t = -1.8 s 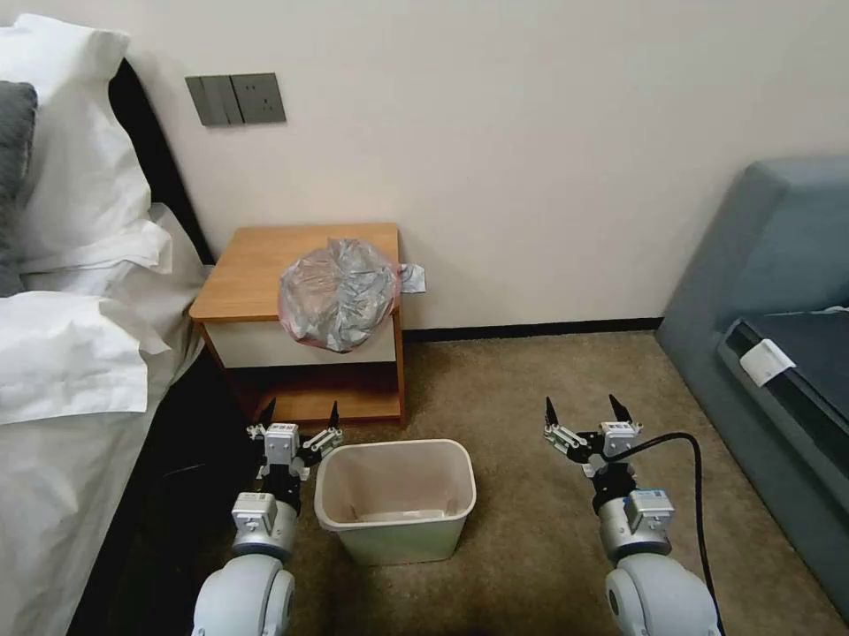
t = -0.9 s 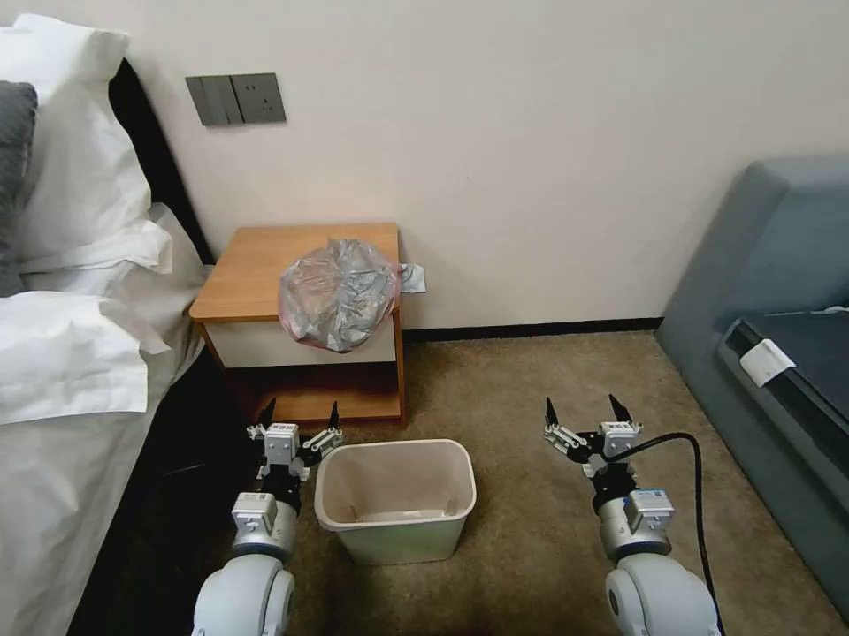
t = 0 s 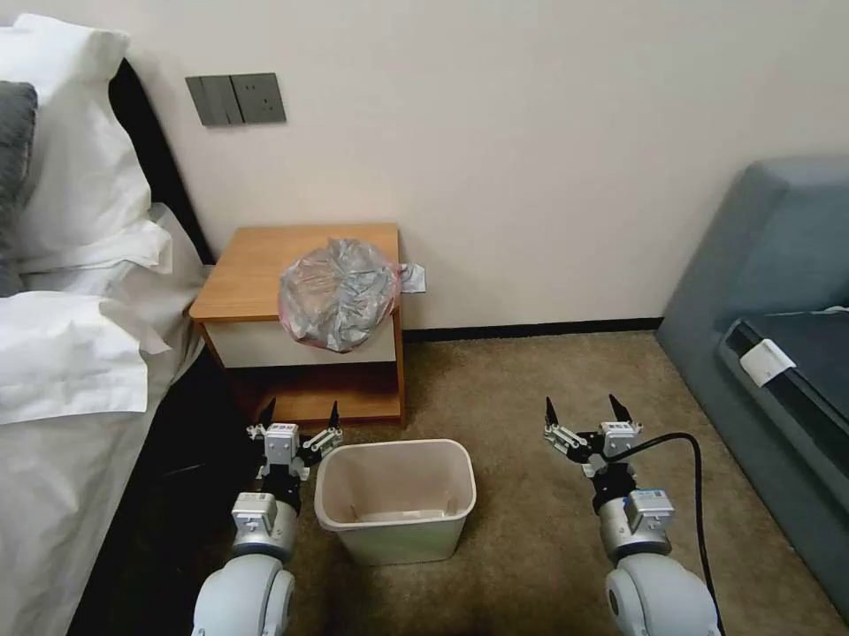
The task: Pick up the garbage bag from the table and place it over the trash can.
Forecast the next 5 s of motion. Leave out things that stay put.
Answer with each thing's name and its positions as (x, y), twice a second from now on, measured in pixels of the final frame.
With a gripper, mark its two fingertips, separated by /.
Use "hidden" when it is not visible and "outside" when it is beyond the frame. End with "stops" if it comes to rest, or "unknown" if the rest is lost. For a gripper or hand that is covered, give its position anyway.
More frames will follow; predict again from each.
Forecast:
gray garbage bag: (342, 295) (342, 295) (342, 295) (342, 295) (342, 295) (342, 295) (342, 295) (342, 296) (340, 298) (339, 299) (335, 348)
robot's left gripper: (276, 400)/(336, 402) (248, 389)/(315, 389) (215, 373)/(294, 370) (209, 383)/(290, 381) (202, 379)/(283, 375) (199, 383)/(278, 377) (198, 385)/(277, 379) (197, 400)/(276, 393) stops
robot's right gripper: (610, 399)/(548, 401) (654, 387)/(581, 386) (693, 381)/(607, 379) (656, 377)/(584, 371) (565, 350)/(530, 326) (495, 324)/(475, 290) (447, 312)/(440, 274) (420, 304)/(413, 269) (411, 290)/(407, 274) (407, 280)/(407, 280) (408, 322)/(408, 322)

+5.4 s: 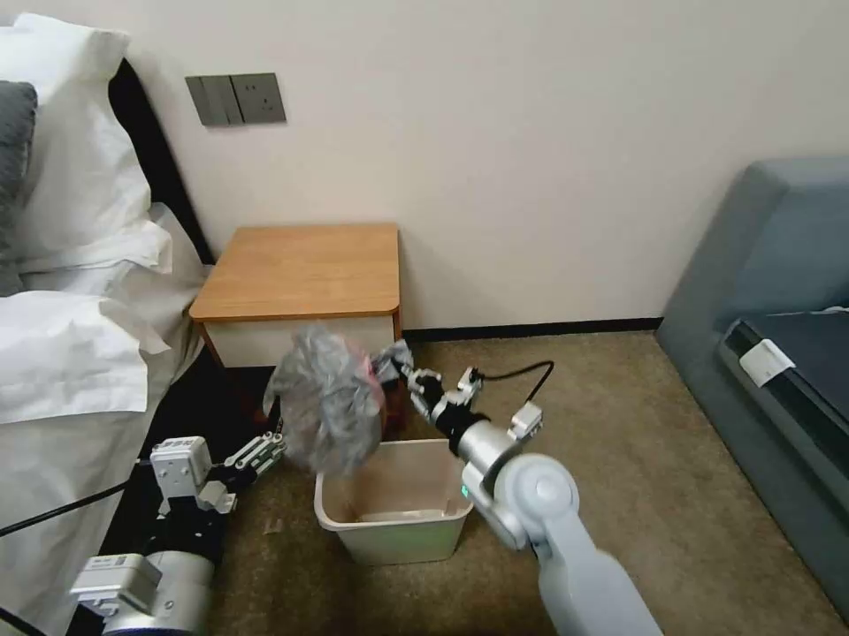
gray garbage bag: (332, 397) (344, 453) (344, 476) (344, 499) (342, 507) stops
robot's left gripper: (199, 404)/(278, 397) (199, 395)/(278, 388) (198, 384)/(278, 377) (196, 375)/(277, 369) (192, 372)/(274, 365) (189, 407)/(269, 400) (217, 436)/(288, 430) (240, 441)/(308, 438) (276, 454)/(324, 451) (290, 469)/(332, 466) (284, 475)/(325, 470)
robot's right gripper: (392, 366)/(392, 366) (399, 412)/(398, 411) (414, 457)/(414, 457) (439, 477)/(417, 463) (455, 486)/(417, 446) (485, 444)/(455, 405) (518, 433)/(488, 397) (523, 437)/(492, 401) (532, 442)/(502, 405) (535, 445)/(504, 408) (537, 448)/(506, 411)

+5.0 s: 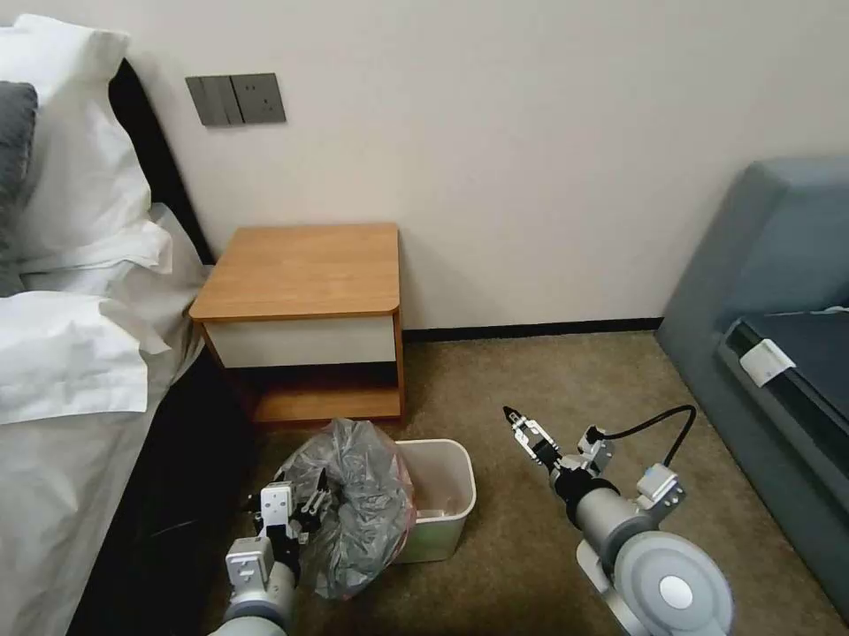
gray garbage bag: (346, 506) (350, 506) (354, 507) (353, 507) (355, 509) (357, 510) (359, 508) (359, 507) (357, 506) (354, 498) (349, 482)
pale green trash can: (395, 501) (395, 501) (395, 501) (395, 501) (395, 501) (395, 501) (395, 501) (395, 501) (395, 501) (394, 491) (389, 468)
robot's left gripper: (284, 475)/(325, 470) (298, 477)/(338, 472) (307, 475)/(345, 471) (287, 459)/(326, 454) (293, 469)/(331, 463) (304, 468)/(340, 463) (311, 470)/(339, 466) (319, 467)/(347, 462) (313, 476)/(340, 472) (323, 479)/(335, 477) (326, 463)/(329, 462)
robot's right gripper: (537, 448)/(506, 411) (535, 449)/(504, 412) (536, 451)/(503, 414) (520, 449)/(488, 414) (520, 447)/(488, 412) (523, 451)/(491, 415) (521, 454)/(488, 418) (523, 458)/(490, 422) (524, 461)/(491, 425) (526, 461)/(493, 425) (524, 442)/(489, 412)

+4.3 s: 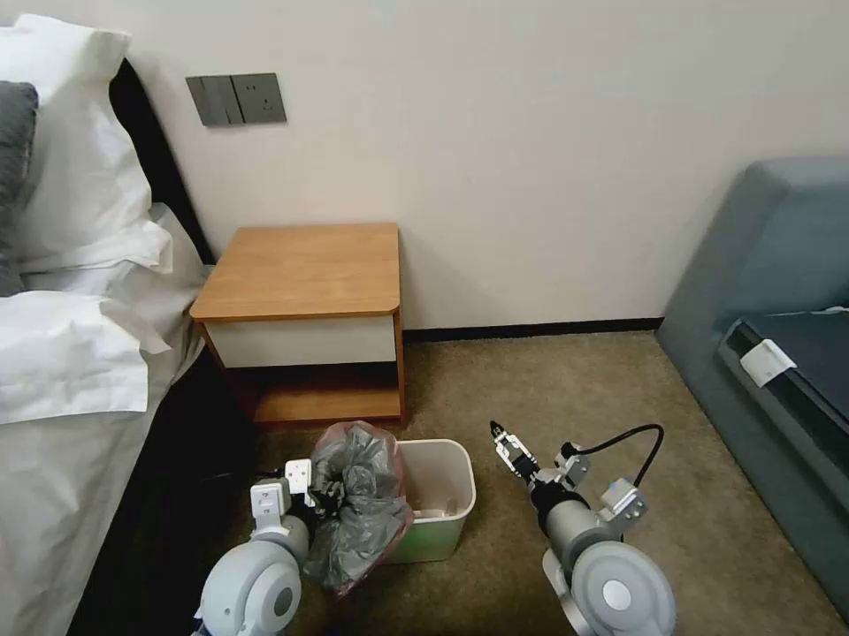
gray garbage bag: (356, 505) (351, 489) (346, 472) (344, 462) (342, 452) (341, 447) (341, 448) (341, 447) (345, 440) (345, 439) (335, 439)
pale green trash can: (395, 501) (391, 477) (387, 454) (386, 443) (385, 435) (385, 430) (383, 429) (374, 425) (361, 419) (352, 413) (346, 407)
robot's left gripper: (317, 479)/(340, 476) (328, 477)/(331, 476) (318, 438)/(321, 437) (312, 411)/(315, 410) (311, 406)/(314, 406) (311, 403)/(315, 402) (311, 402)/(314, 402) (297, 404)/(301, 404) (281, 402)/(284, 401) (276, 400)/(280, 399) (271, 397)/(274, 396)
robot's right gripper: (525, 462)/(493, 426) (526, 457)/(493, 422) (485, 420)/(441, 409) (418, 415)/(365, 428) (389, 411)/(338, 426) (377, 408)/(344, 417) (363, 411)/(358, 413) (368, 400)/(367, 400) (406, 373)/(406, 373) (425, 380)/(409, 385) (446, 414)/(404, 425)

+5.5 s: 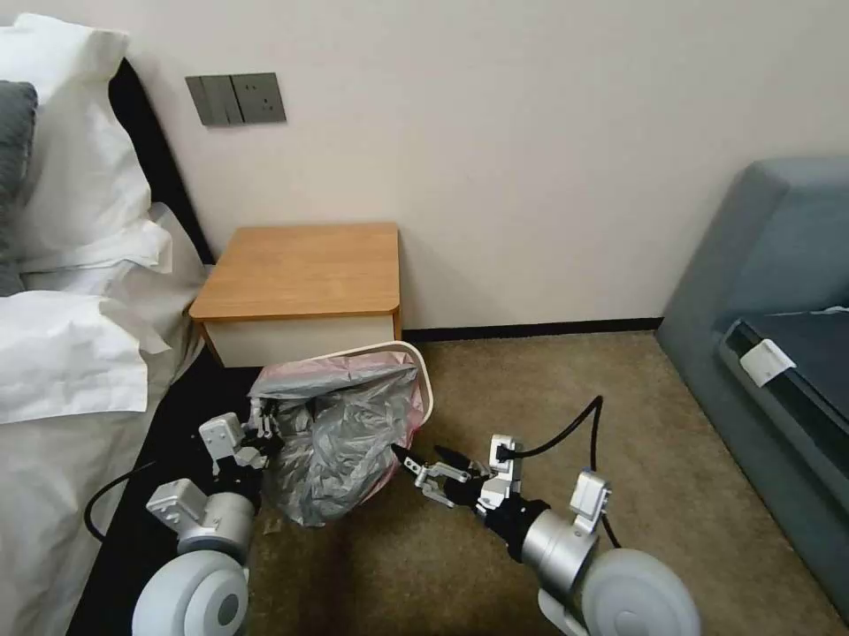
gray garbage bag: (334, 432) (337, 428) (338, 427) (343, 418) (351, 398) (357, 394) (359, 392) (359, 392) (362, 399) stops
pale green trash can: (345, 403) (348, 397) (348, 396) (345, 397) (342, 392) (343, 388) (350, 388) (350, 390) (353, 394) (361, 395) (361, 394)
robot's left gripper: (270, 394)/(273, 393) (273, 392)/(275, 391) (274, 394)/(277, 393) (272, 398)/(275, 397) (270, 394)/(273, 393) (273, 391)/(275, 390) (283, 393)/(285, 392) (277, 392)/(279, 391) (278, 387)/(281, 386) (286, 379)/(288, 378) (286, 378)/(289, 378)
robot's right gripper: (436, 451)/(394, 449) (411, 448)/(381, 444) (400, 440)/(391, 439) (407, 430)/(406, 430) (453, 388)/(453, 388) (463, 393)/(463, 393) (462, 368)/(461, 368) (479, 378)/(463, 383) (487, 333)/(449, 371) (438, 351)/(409, 395) (432, 363)/(423, 376)

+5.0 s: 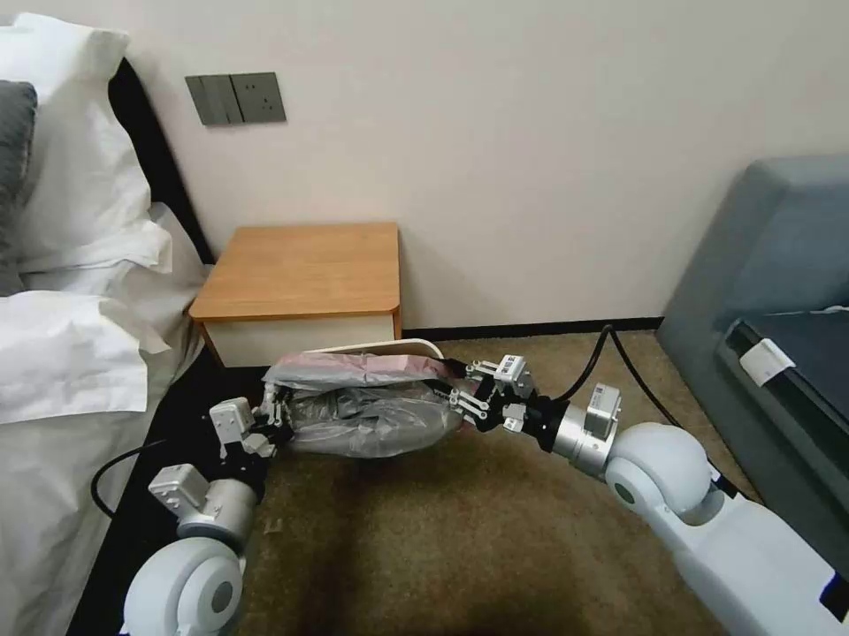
gray garbage bag: (365, 403) (373, 396) (380, 396) (384, 400) (384, 400) (373, 391) (365, 394) stops
pale green trash can: (361, 394) (363, 390) (371, 392) (377, 397) (378, 400) (369, 391) (363, 395) stops
robot's left gripper: (286, 378)/(289, 378) (293, 383)/(295, 383) (300, 381)/(303, 381) (310, 378)/(312, 377) (303, 376)/(306, 375) (297, 380)/(299, 379) (291, 381)/(294, 381) (292, 378)/(295, 377) (290, 371)/(293, 371) (290, 363)/(293, 363) (294, 364)/(297, 364)
robot's right gripper: (432, 363)/(423, 376) (429, 337)/(429, 337) (440, 332)/(440, 332) (446, 349)/(446, 349) (448, 356)/(448, 356) (472, 339)/(456, 354) (487, 303)/(447, 346) (348, 336)/(325, 393) (330, 388)/(326, 404) (341, 388)/(341, 388) (348, 389)/(348, 389)

